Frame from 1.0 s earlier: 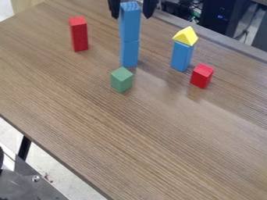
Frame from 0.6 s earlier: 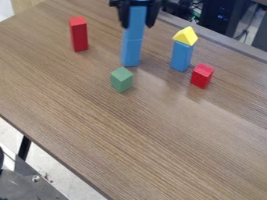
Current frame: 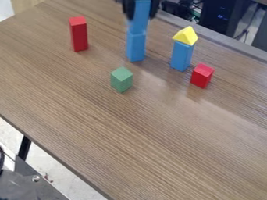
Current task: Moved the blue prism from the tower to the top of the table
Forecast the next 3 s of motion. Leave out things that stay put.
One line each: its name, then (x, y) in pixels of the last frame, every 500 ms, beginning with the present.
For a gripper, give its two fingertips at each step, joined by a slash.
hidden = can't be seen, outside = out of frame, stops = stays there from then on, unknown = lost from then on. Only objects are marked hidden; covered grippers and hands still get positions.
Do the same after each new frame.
blue rectangular prism: (140, 15) hidden (265, 10) (242, 56) (224, 98) (221, 108) (223, 116)
black robot gripper: (130, 20)/(152, 18) outside outside outside (208, 99)/(235, 110) (204, 107)/(232, 119) (205, 108)/(239, 121)

